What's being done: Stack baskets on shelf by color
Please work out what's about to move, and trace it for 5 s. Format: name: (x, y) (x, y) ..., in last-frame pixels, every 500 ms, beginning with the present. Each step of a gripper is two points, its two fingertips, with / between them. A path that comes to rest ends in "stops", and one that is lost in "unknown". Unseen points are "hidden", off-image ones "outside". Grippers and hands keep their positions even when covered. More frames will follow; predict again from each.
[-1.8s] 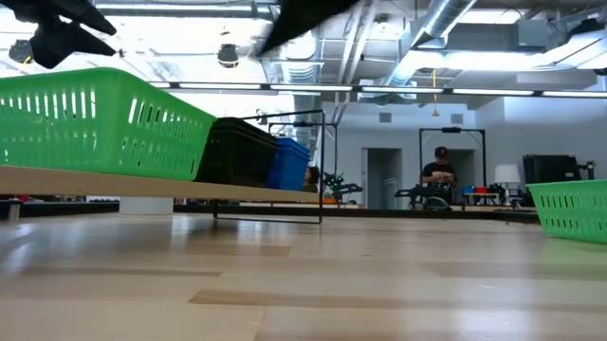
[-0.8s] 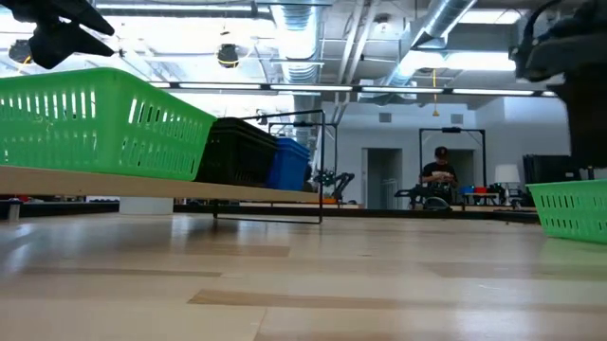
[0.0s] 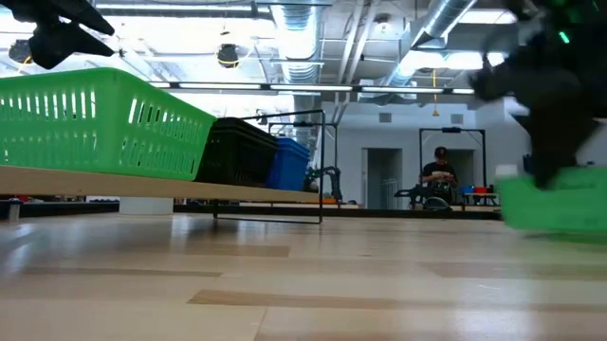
green plastic basket: (99, 125) (99, 125) (99, 125) (99, 125) (101, 125) (115, 125) (120, 127) stops
green plastic basket: (564, 201) (396, 52) (254, 15) (135, 17) (119, 42) (121, 59) (119, 76) (120, 101) (121, 117) stops
robot's right gripper: (540, 188)/(542, 188) (402, 12)/(402, 12) outside outside (198, 34)/(196, 32) (203, 61)/(200, 57) (210, 72)/(200, 60) (217, 82)/(194, 55) (238, 18)/(216, 6) (228, 88)/(210, 84) (205, 62)/(192, 60)

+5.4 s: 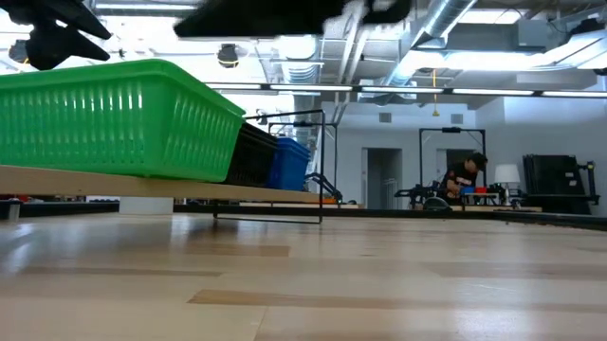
green plastic basket: hidden hidden hidden hidden hidden hidden hidden (448, 45) (321, 15) (203, 7) (152, 25)
robot's right gripper: (193, 30)/(181, 31) (184, 80)/(172, 79) (203, 57)/(191, 61) outside outside outside outside (558, 53)/(557, 54) outside outside (184, 37)/(182, 35)

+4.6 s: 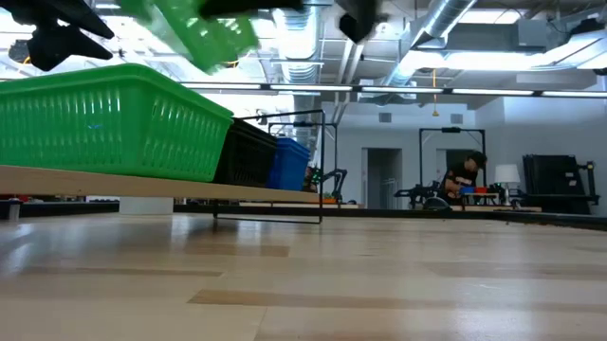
green plastic basket: (185, 9) (144, 28) (135, 42) (131, 51) (127, 59) (123, 68) (116, 78) (115, 112) (115, 112) (108, 113) (106, 113)
robot's right gripper: (202, 7)/(201, 5) (190, 49)/(188, 48) (191, 73)/(189, 71) (196, 83)/(188, 76) (198, 86)/(186, 74) (198, 84)/(179, 65) (200, 54)/(180, 36) (240, 67)/(221, 59) (211, 90)/(202, 89) (188, 73)/(182, 73) outside

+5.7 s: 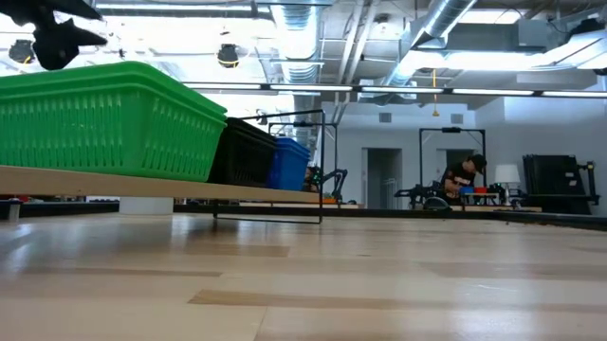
robot's left gripper: (107, 44)/(102, 24) outside outside outside outside outside outside outside stops
robot's right gripper: outside outside/(436, 6) (470, 45)/(460, 56) (469, 63)/(459, 74) (469, 90)/(459, 98) (494, 7)/(480, 20) (467, 89)/(464, 97) stops

